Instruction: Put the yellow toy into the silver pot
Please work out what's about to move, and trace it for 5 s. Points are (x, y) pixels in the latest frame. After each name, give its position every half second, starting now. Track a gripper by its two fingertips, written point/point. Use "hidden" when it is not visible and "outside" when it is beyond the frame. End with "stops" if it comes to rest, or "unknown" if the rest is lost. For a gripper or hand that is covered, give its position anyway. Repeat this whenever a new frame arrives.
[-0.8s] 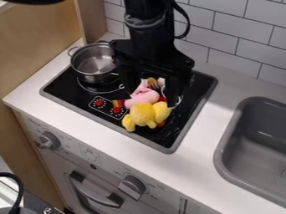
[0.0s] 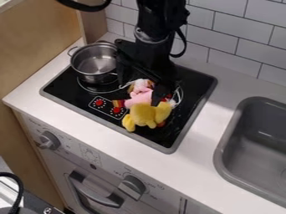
yellow plush toy: (146, 115) (145, 116) (145, 116) (144, 117) (145, 118) (146, 112) (138, 80) (104, 55) (96, 53) (94, 60) (94, 68)
black robot gripper: (124, 85)/(155, 105) (127, 94)/(158, 112) (131, 103)/(161, 119) (135, 112)/(164, 125) (138, 113)/(163, 124) (139, 107)/(161, 117) (130, 77)/(153, 92) (99, 55)/(115, 66) (92, 52)/(105, 64) (91, 58)/(105, 71) (93, 59)/(110, 77)

